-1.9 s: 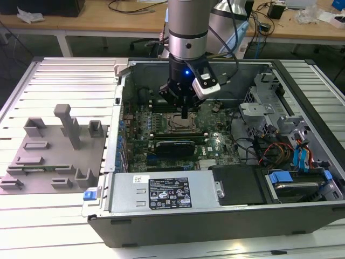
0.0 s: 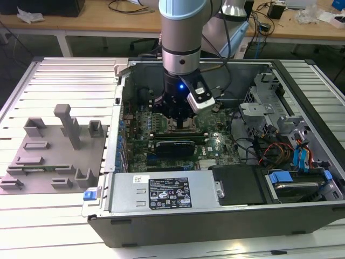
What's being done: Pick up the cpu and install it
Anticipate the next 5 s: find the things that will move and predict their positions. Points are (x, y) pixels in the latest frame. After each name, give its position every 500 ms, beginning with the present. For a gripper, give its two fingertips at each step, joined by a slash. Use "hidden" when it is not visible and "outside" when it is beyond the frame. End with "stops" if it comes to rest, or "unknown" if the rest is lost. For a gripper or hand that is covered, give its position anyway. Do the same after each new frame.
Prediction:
gripper: (180, 128)/(179, 128) (177, 129)/(177, 129) (174, 130)/(174, 130) (174, 130)/(173, 130) (170, 132)/(170, 132) stops

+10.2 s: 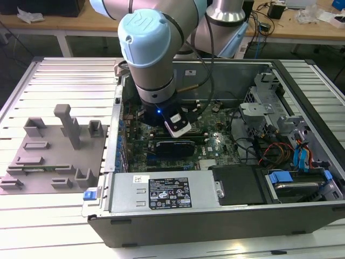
gripper: (167, 130)/(166, 130) (166, 130)/(166, 130) (166, 130)/(166, 130) (166, 129)/(166, 129) (167, 124)/(167, 124) (167, 127)/(167, 127) (175, 128)/(174, 128) (180, 127)/(180, 127) (181, 125)/(181, 125) (180, 121)/(180, 121) (183, 119)/(183, 119)

